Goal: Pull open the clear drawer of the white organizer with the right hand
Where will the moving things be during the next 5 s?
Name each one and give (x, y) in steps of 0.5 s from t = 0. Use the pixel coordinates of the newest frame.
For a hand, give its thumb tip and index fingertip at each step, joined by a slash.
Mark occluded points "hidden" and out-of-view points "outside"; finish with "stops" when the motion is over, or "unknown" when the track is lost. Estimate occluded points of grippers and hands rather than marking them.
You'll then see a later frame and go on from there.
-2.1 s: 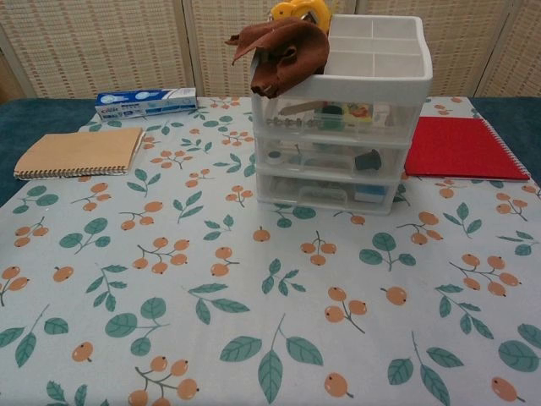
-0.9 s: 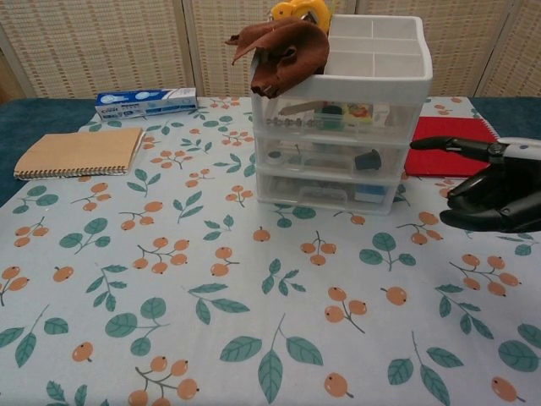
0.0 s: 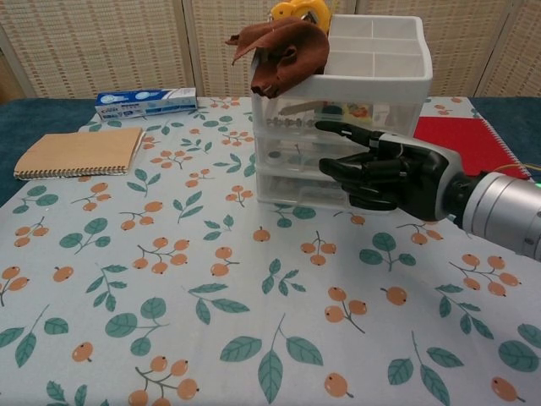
clear plastic drawer: (336, 115) (336, 115) (333, 116) (335, 122) (338, 135) (340, 140) (340, 140) (340, 143) (344, 158) (350, 166) (350, 167)
wooden pen with red band: (305, 107) (305, 107) (303, 108) (302, 114) (302, 129) (304, 134) (304, 134) (305, 137) (307, 154) (317, 173) (322, 179)
right robot hand: (320, 165)/(316, 125) (315, 166)/(311, 128) (315, 158)/(300, 129) (323, 166)/(302, 136) (340, 193)/(309, 155) (372, 215)/(330, 162) (408, 169)/(361, 115) (411, 178)/(364, 149) (425, 201)/(374, 174) (453, 203)/(393, 130) (423, 174)/(372, 108)

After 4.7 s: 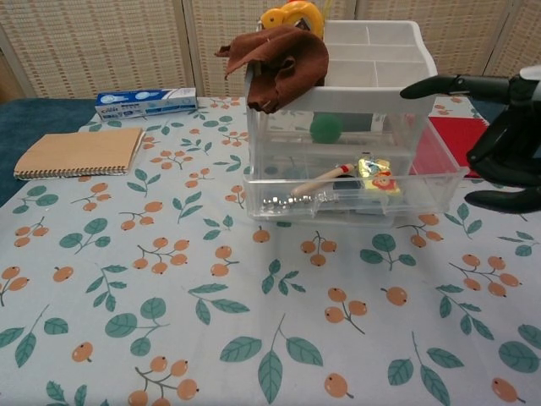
wooden pen with red band: (322, 179) (322, 179) (322, 179) (322, 180) (321, 178) (319, 176) (319, 176) (320, 175) (316, 160) (320, 130) (384, 86)
right robot hand: (466, 198)/(402, 94) (394, 157)/(352, 118) (345, 165)/(310, 132) (314, 176)/(283, 150) (308, 185)/(281, 164) (305, 189)/(280, 172) (304, 187)/(283, 174) (302, 183)/(288, 175) (296, 167)/(287, 166) (298, 137)/(290, 141) (362, 90)/(351, 94)

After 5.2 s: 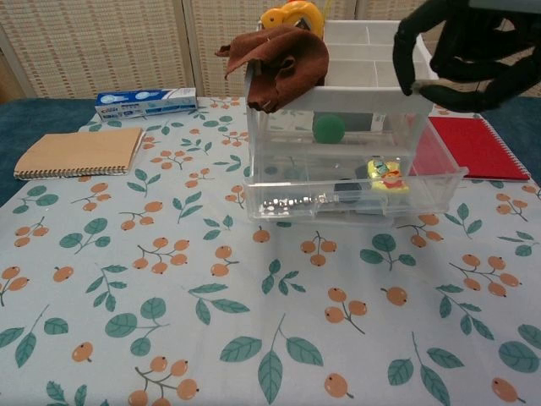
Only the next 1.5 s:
wooden pen with red band: (443, 86) (521, 166) (480, 222) (440, 268)
right robot hand: (420, 90)/(408, 94) (501, 168)/(491, 169) (461, 228)/(451, 228) (507, 236)/(467, 189)

